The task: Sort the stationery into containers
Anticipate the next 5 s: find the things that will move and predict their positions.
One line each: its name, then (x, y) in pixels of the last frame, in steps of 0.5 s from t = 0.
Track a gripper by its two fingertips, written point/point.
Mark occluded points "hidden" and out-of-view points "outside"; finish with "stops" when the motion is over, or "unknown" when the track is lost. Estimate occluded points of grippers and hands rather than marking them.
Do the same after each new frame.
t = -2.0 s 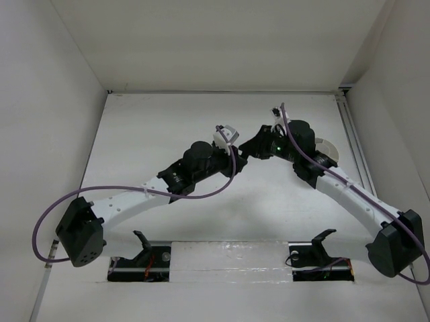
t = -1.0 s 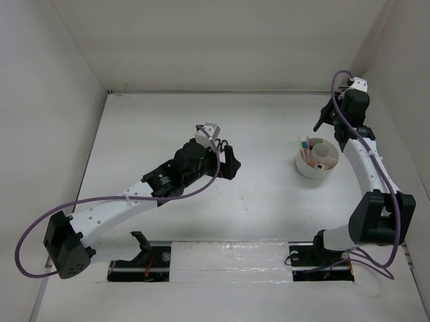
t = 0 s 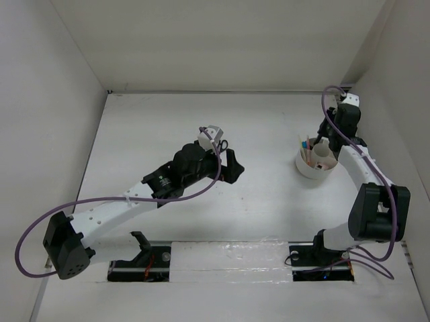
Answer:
black highlighter with pink cap: (318, 139) (314, 143) (312, 146) (310, 148) (309, 151) (308, 152) (308, 152) hidden hidden (308, 152) hidden
black-handled scissors: (218, 153) (218, 153) (218, 153) (218, 153) (218, 153) (218, 153) (218, 153) (218, 153) (215, 153) (216, 155) (233, 144)
robot's left gripper: (222, 160)/(243, 168) (221, 159)/(243, 167) (218, 158)/(240, 164) (206, 160)/(230, 160) (205, 159)/(228, 156) (201, 154)/(224, 150) (207, 142)/(222, 140) (202, 147)/(214, 146) (206, 145)/(209, 144) (203, 151)/(204, 151) (228, 127)/(228, 127)
robot's right gripper: (322, 125)/(326, 126) (319, 129)/(323, 131) (310, 125)/(325, 128) (304, 121)/(324, 125) (296, 128)/(314, 131) (289, 120)/(309, 123) (269, 127)/(288, 126) (265, 128)/(285, 126) (263, 130)/(282, 126) (266, 131)/(284, 125) (244, 153)/(255, 143)

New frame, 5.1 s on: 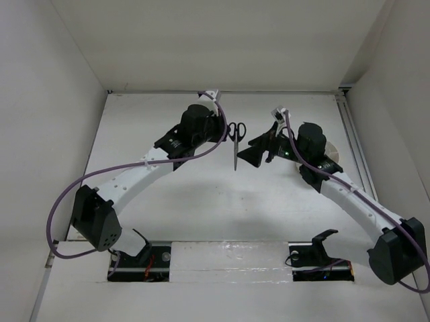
black-handled scissors: (236, 141) (238, 143) (267, 134) (311, 122) (335, 124) (340, 128) (335, 131) (331, 138) (325, 144) (321, 144) (321, 144)
robot's left gripper: (229, 128)/(230, 128) (233, 131)/(234, 131) (210, 127)/(235, 129) (186, 150)/(212, 150) (181, 164)/(206, 166) (184, 165)/(208, 168) (184, 165)/(207, 168) (184, 165)/(208, 168) (184, 165)/(208, 168) (175, 162)/(201, 162) (156, 153)/(183, 146)
robot's right gripper: (238, 153)/(248, 143) (230, 140)/(239, 135) (243, 128)/(245, 127) (309, 110)/(311, 110) (335, 118)/(337, 118) (339, 118)/(341, 119) (333, 123)/(335, 123) (329, 131)/(331, 131) (321, 131)/(336, 132) (327, 113)/(352, 116) (298, 140)/(322, 139)

